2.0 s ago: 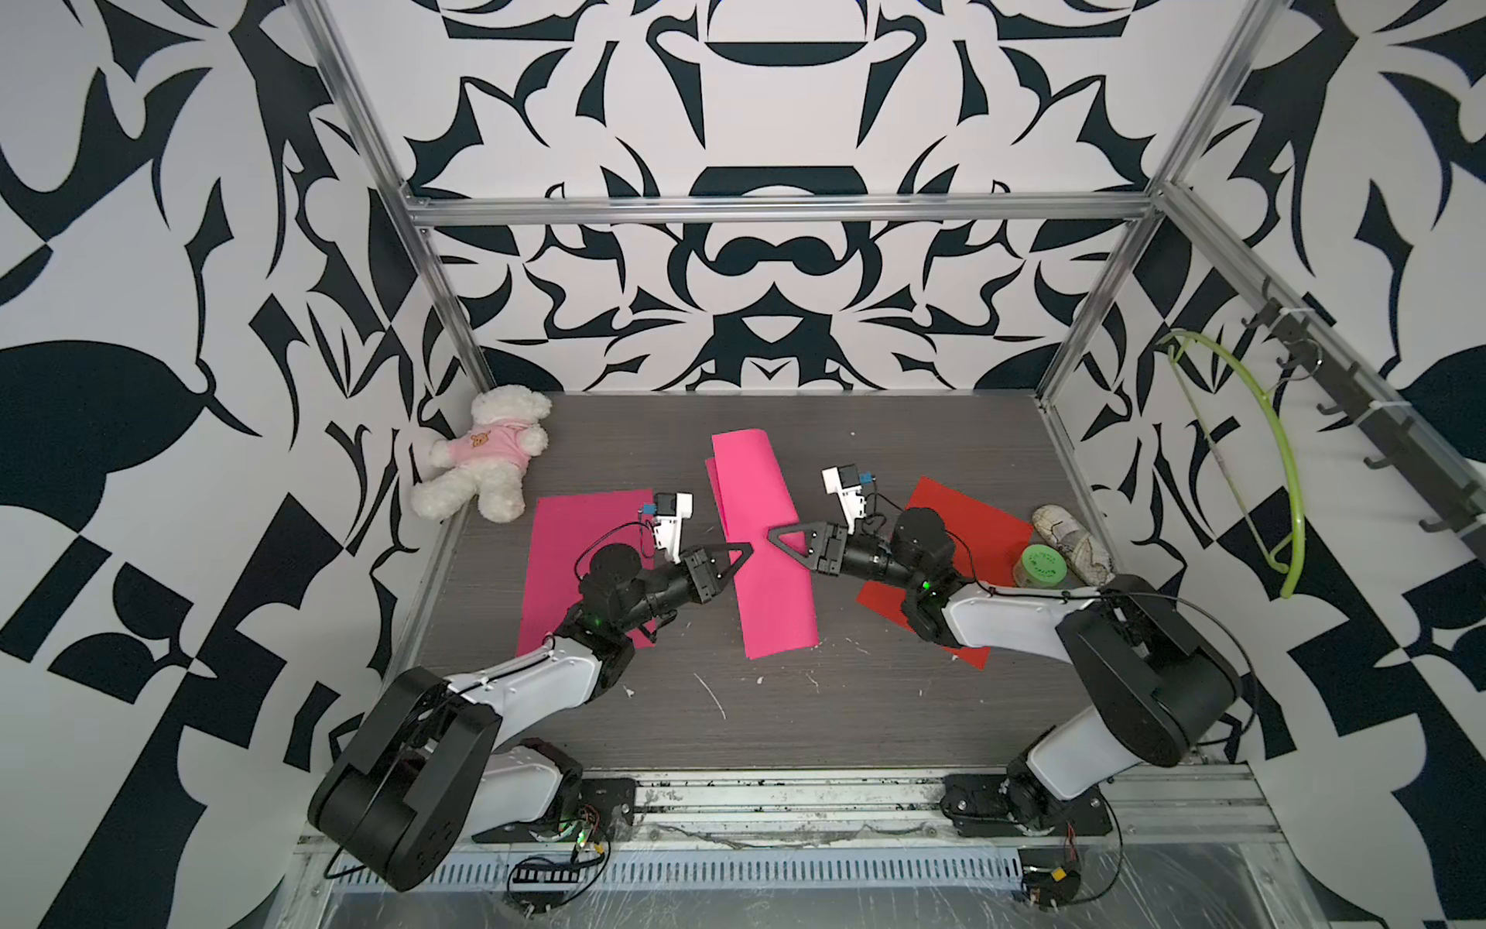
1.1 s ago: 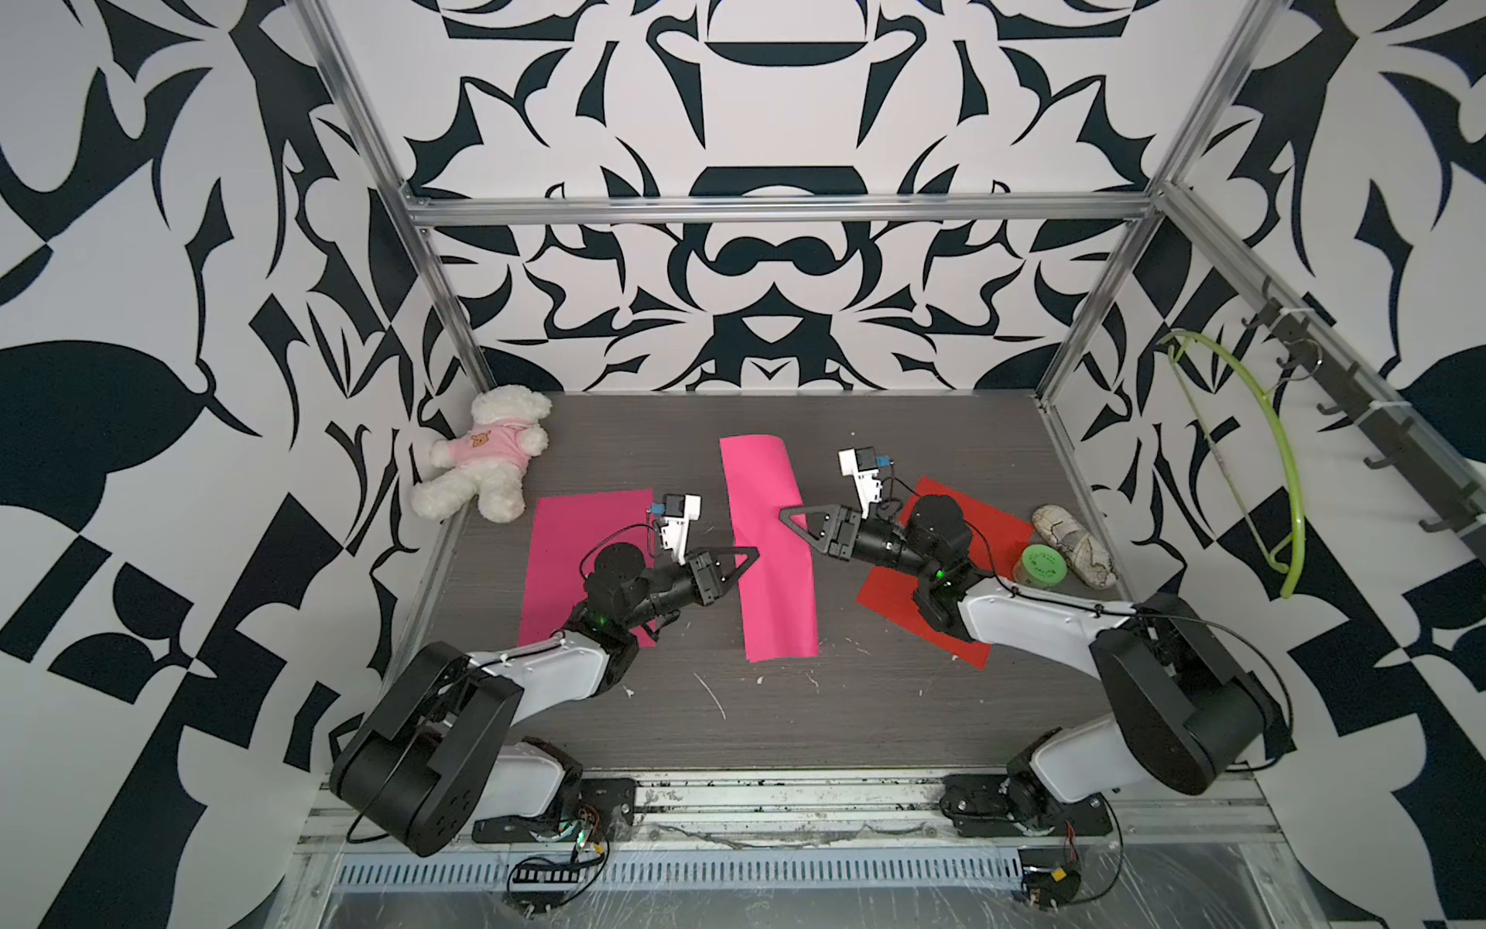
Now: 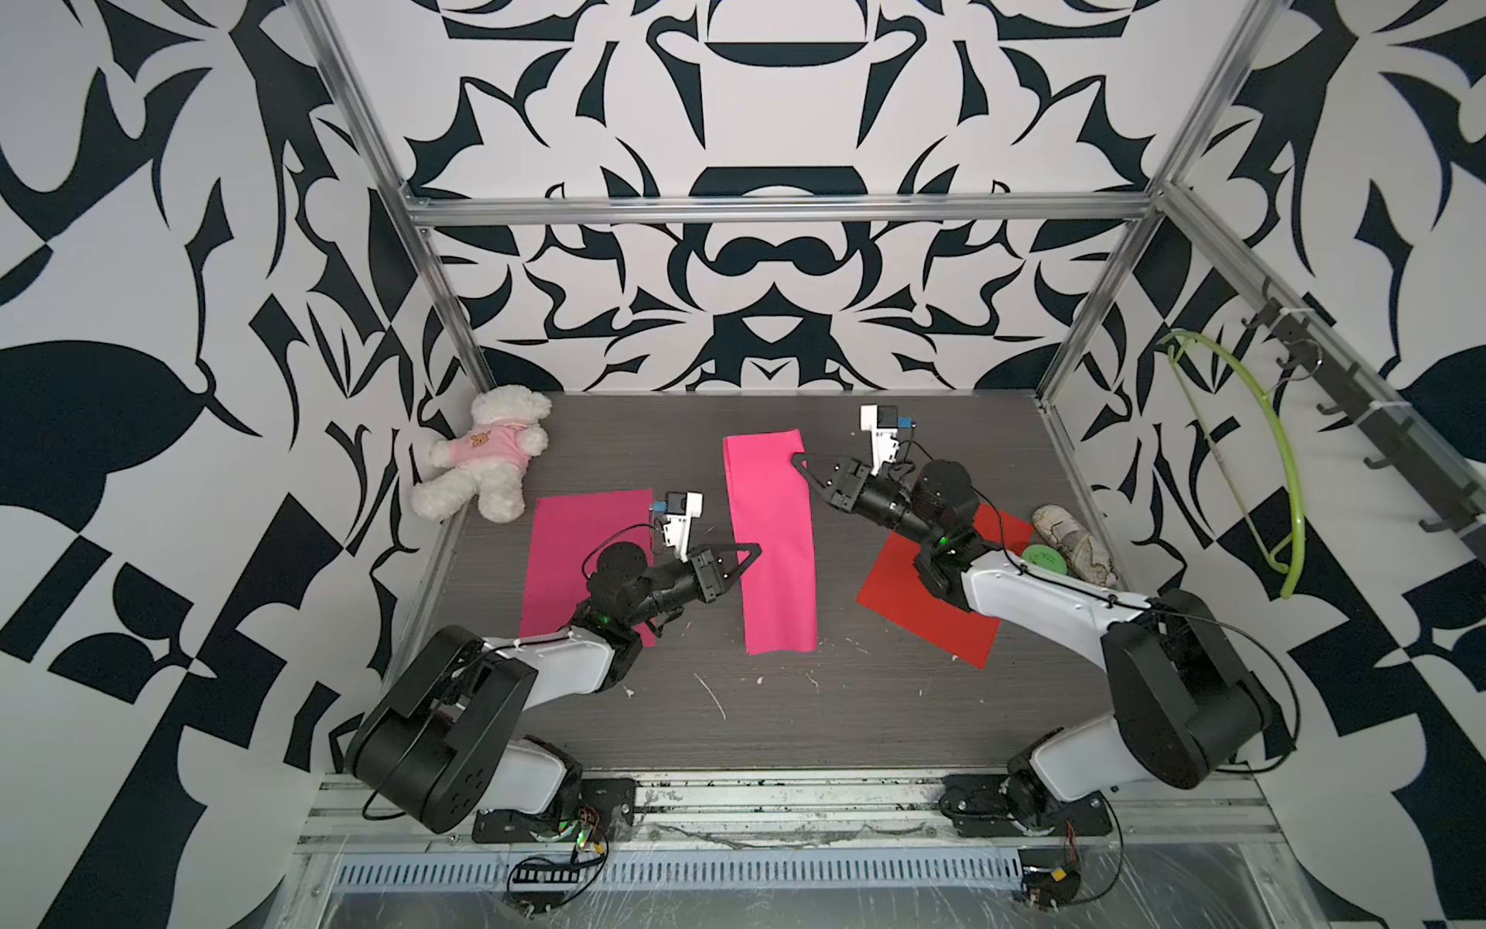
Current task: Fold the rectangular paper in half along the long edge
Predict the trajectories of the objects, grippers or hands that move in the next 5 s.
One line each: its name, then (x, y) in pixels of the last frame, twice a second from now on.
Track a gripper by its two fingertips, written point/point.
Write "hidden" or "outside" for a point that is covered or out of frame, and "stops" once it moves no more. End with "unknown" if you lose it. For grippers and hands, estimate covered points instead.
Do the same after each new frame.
folded pink paper: (771, 541) (773, 541) (773, 543) (772, 531) (772, 519) (770, 506) (767, 495) (762, 488) (755, 469) (741, 453) (741, 459)
left gripper: (759, 546)/(762, 553) (759, 546)/(762, 553) (762, 546)/(764, 553) (761, 534)/(763, 541) (760, 523)/(762, 530) (759, 511)/(761, 518) (757, 499)/(760, 506) (750, 492)/(752, 499) (741, 476)/(745, 483) (729, 460)/(731, 467) (732, 464)/(734, 471)
right gripper: (794, 453)/(789, 460) (796, 437)/(792, 444) (792, 432)/(789, 439) (798, 458)/(795, 465) (803, 483)/(801, 490) (808, 505)/(806, 512) (808, 512)/(806, 519) (808, 513)/(806, 520) (806, 518)/(803, 525) (806, 520)/(803, 527) (808, 522)/(812, 536)

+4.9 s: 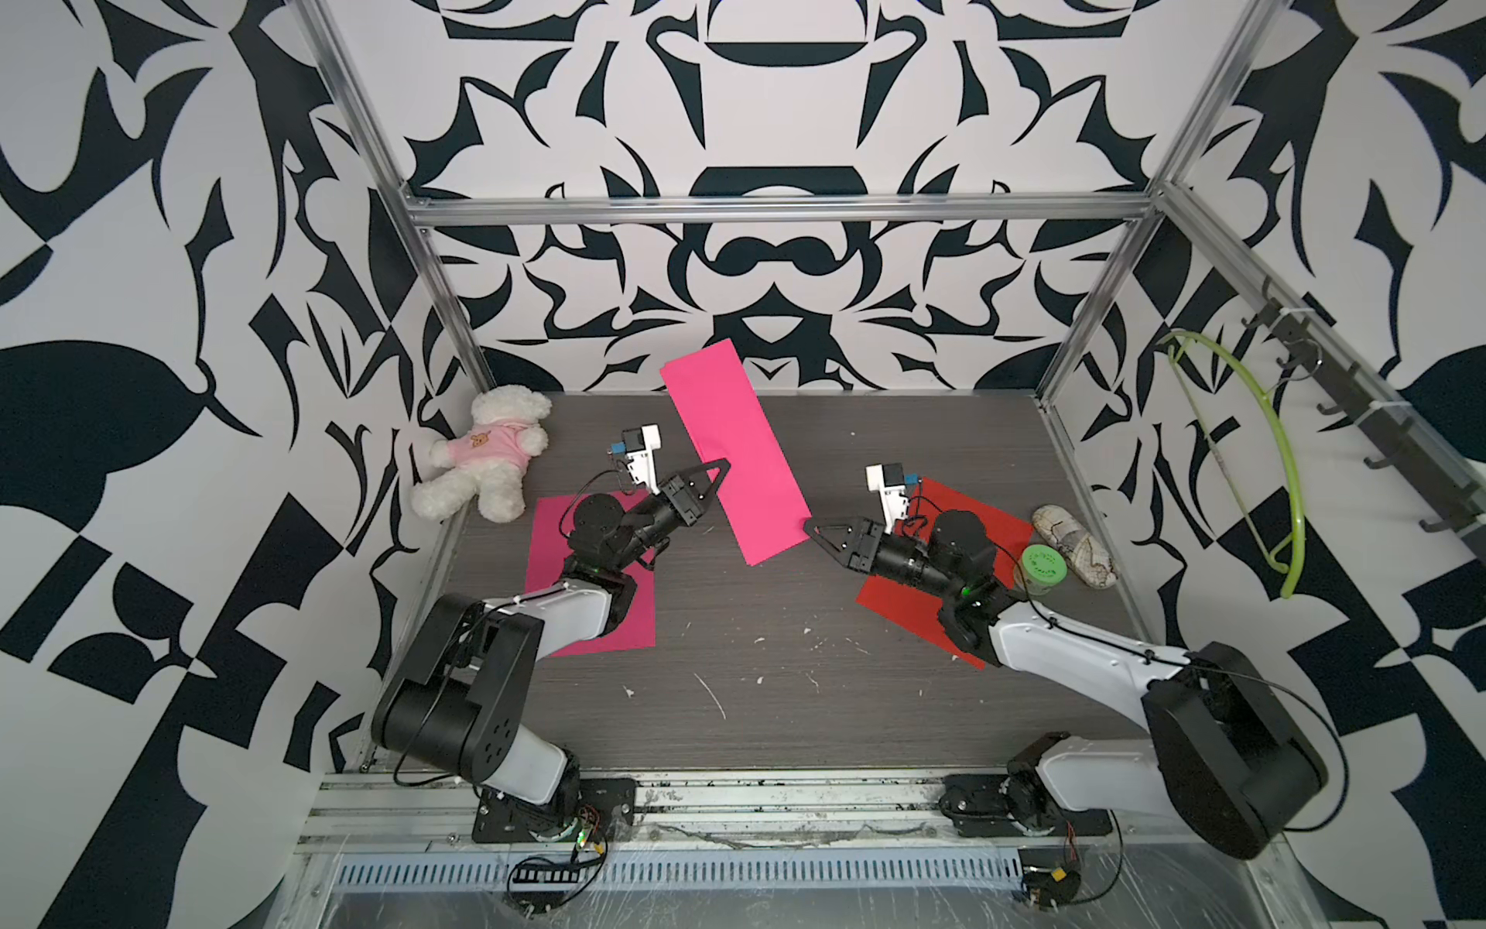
folded pink paper: (736, 453) (762, 483) (756, 539) (749, 565) (746, 569) (753, 569) (764, 569) (776, 571) stops
left gripper: (727, 460)/(729, 467) (755, 482)/(755, 489) (751, 527)/(751, 534) (752, 544)/(750, 551) (737, 566)/(733, 582) (734, 576)/(729, 595) (741, 583)/(736, 601) (773, 593)/(768, 611) (769, 600)/(764, 616) stops
right gripper: (806, 520)/(803, 527) (817, 529)/(845, 571) (817, 537)/(846, 579) (810, 546)/(836, 584) (767, 520)/(783, 546) (778, 519)/(786, 541) (804, 530)/(808, 551) (825, 554)/(832, 577) (795, 579)/(802, 601) (774, 597)/(781, 617) (792, 584)/(797, 603)

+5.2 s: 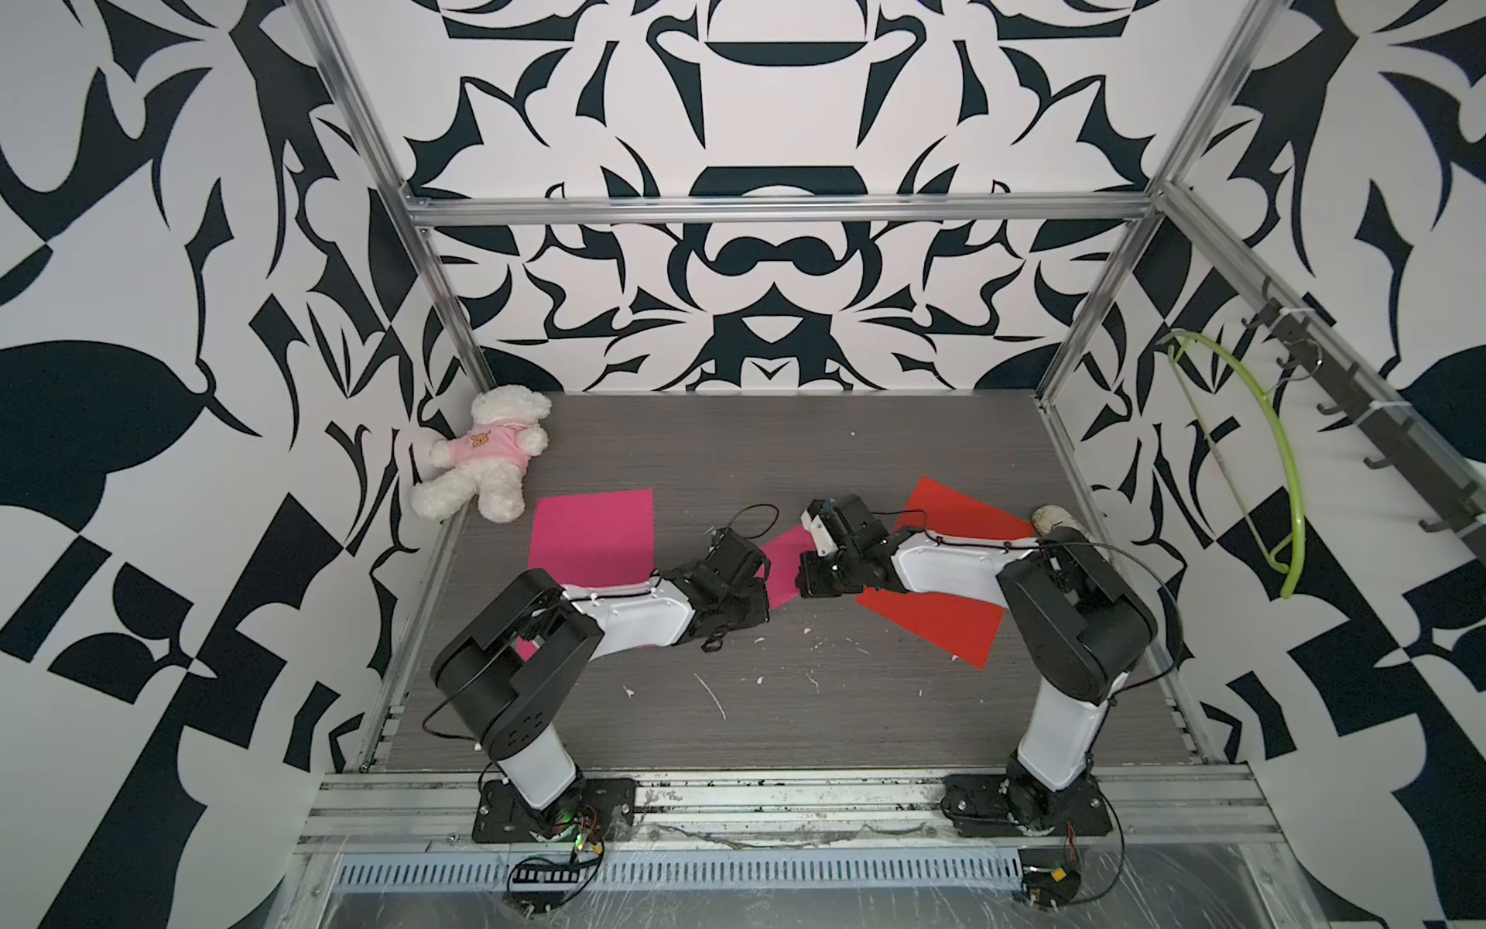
left gripper: (769, 606)/(764, 620) (767, 606)/(762, 620) (764, 606)/(760, 620) (762, 608)/(757, 622) (767, 607)/(763, 622) (788, 595)/(783, 611) (783, 603)/(779, 617) (753, 620)/(748, 634) (720, 632)/(715, 646) (737, 623)/(733, 639) (759, 626)/(753, 640)
right gripper: (799, 578)/(803, 597) (853, 551)/(856, 568) (867, 546)/(868, 562) (794, 562)/(803, 583) (790, 558)/(799, 579) (792, 557)/(801, 576) (792, 557)/(801, 578) (792, 557)/(799, 578) (796, 553)/(803, 574) (797, 567)/(806, 588) (793, 591)/(803, 612)

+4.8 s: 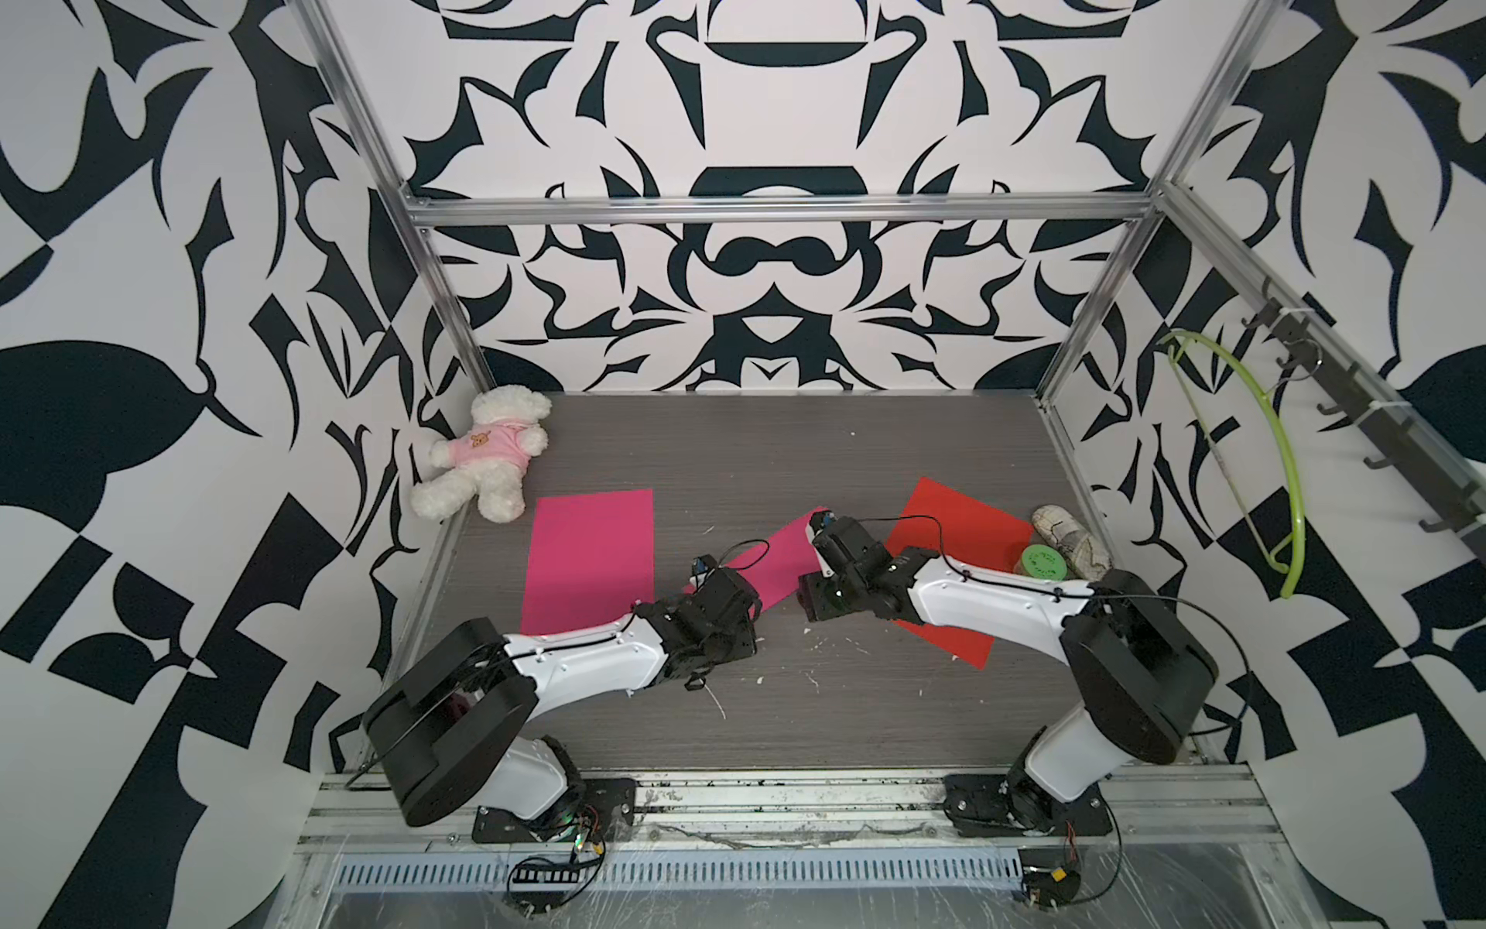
folded pink paper: (764, 574) (764, 567) (757, 499) (755, 471) stops
red paper sheet: (945, 571) (945, 571) (945, 571) (945, 571) (945, 571) (945, 571) (895, 585) (868, 593) (864, 595) (864, 595) (830, 606)
left gripper: (757, 639)/(752, 653) (762, 606)/(755, 620) (743, 527)/(736, 540) (753, 523)/(746, 538) (781, 571)/(775, 588) (803, 606)/(799, 625) (793, 606)/(789, 625) (788, 605)/(783, 622) (837, 590)/(831, 605) (875, 588)/(868, 602) (836, 608)/(829, 622)
right gripper: (799, 599)/(810, 620) (785, 578)/(792, 599) (778, 514)/(782, 530) (804, 506)/(806, 521) (851, 537)/(854, 553) (885, 560)/(887, 576) (822, 585)/(831, 603) (823, 575)/(832, 595) (891, 552)/(899, 573) (926, 555)/(936, 576) (896, 558)/(911, 577)

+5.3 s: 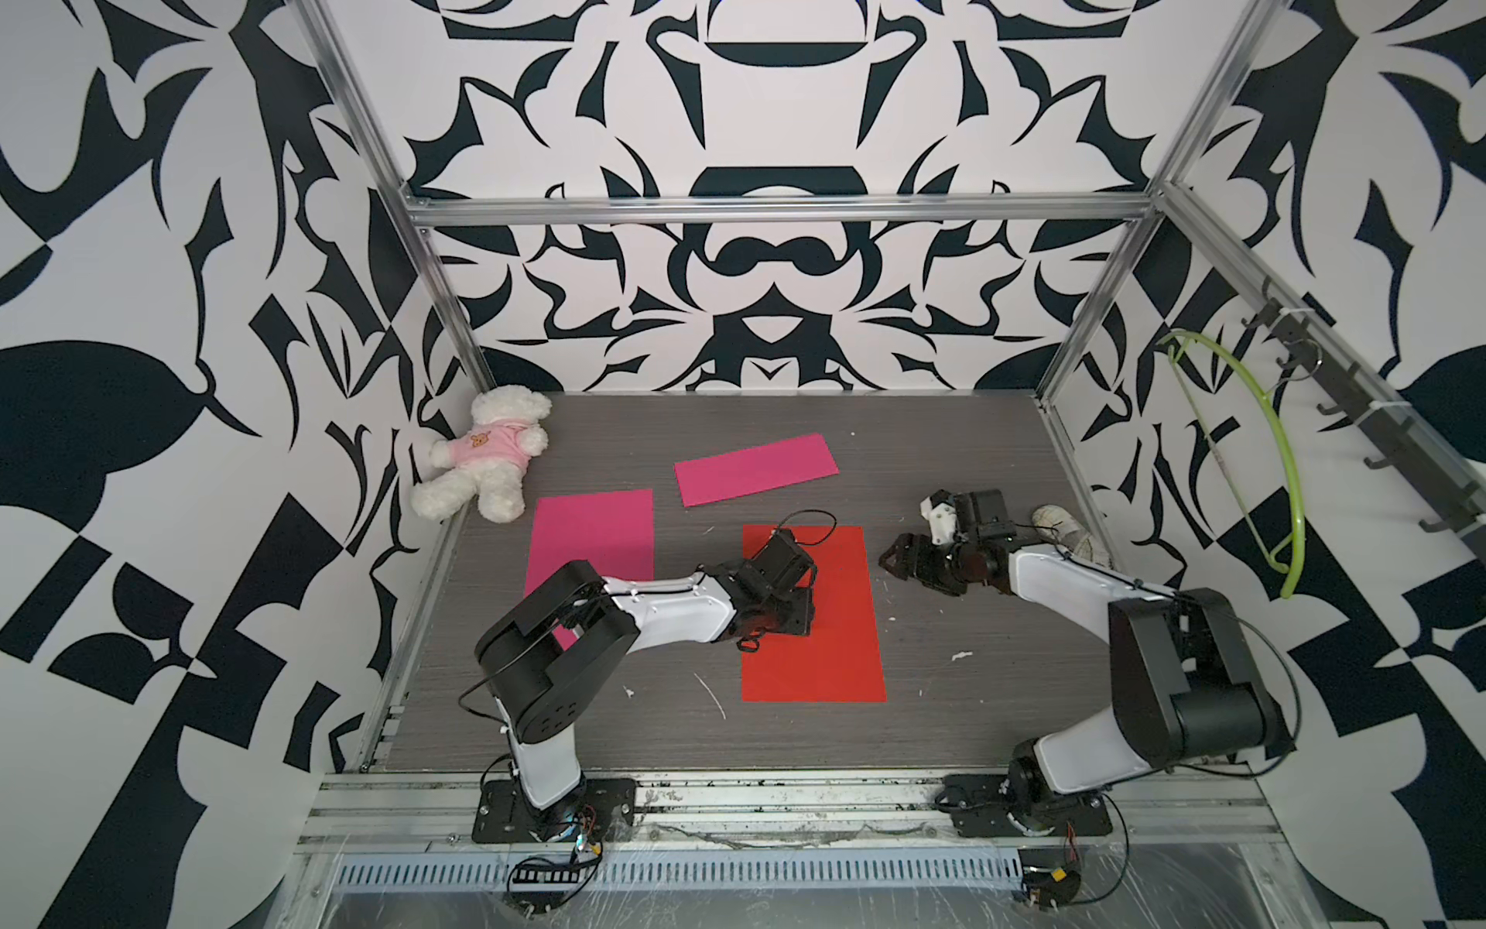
left gripper: (813, 620)/(806, 634) (811, 620)/(805, 634) (808, 620)/(804, 634) (808, 620)/(803, 634) (809, 619)/(804, 633) (811, 617)/(806, 631) (813, 615)/(809, 629) (816, 613)/(811, 627) (819, 611)/(814, 625) (818, 610)/(814, 624) (782, 609)/(778, 623)
right gripper: (878, 560)/(896, 578) (859, 543)/(876, 558) (840, 526)/(856, 538) (841, 544)/(859, 557) (842, 555)/(860, 568) (835, 542)/(852, 553) (832, 537)/(847, 546) (845, 562)/(858, 570) (859, 587)/(869, 594) stops

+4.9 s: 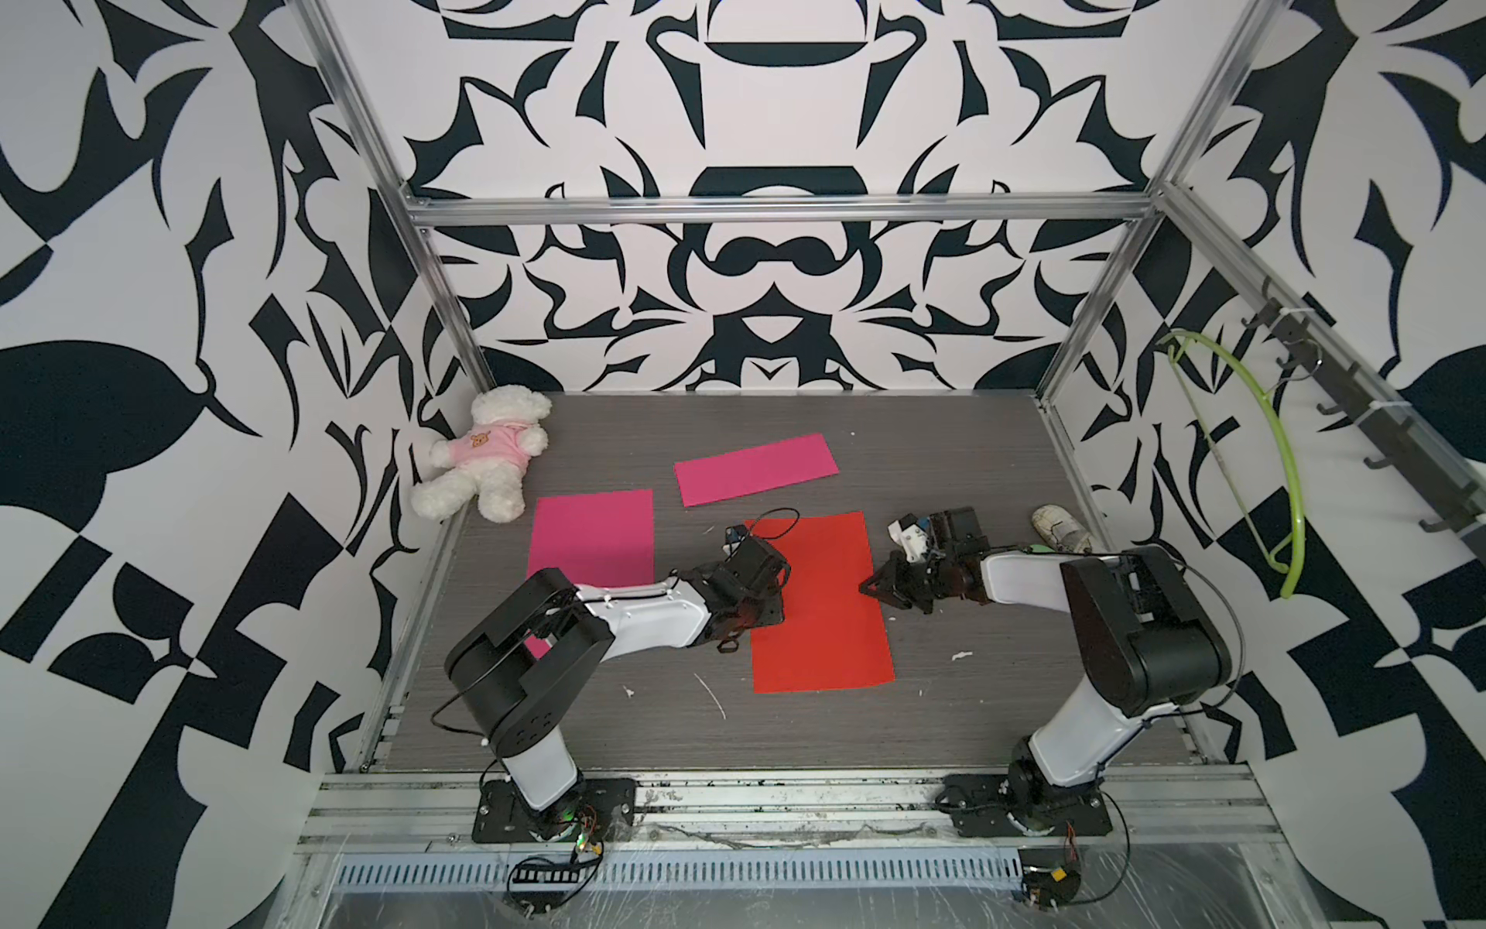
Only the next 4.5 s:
right gripper: (859, 585)/(864, 592) (861, 585)/(866, 592) (860, 581)/(865, 588) (864, 576)/(868, 583) (872, 571)/(875, 578) (868, 571)/(871, 578) (845, 570)/(847, 577) (809, 575)/(811, 582) (782, 580)/(784, 587) (773, 579)/(776, 586)

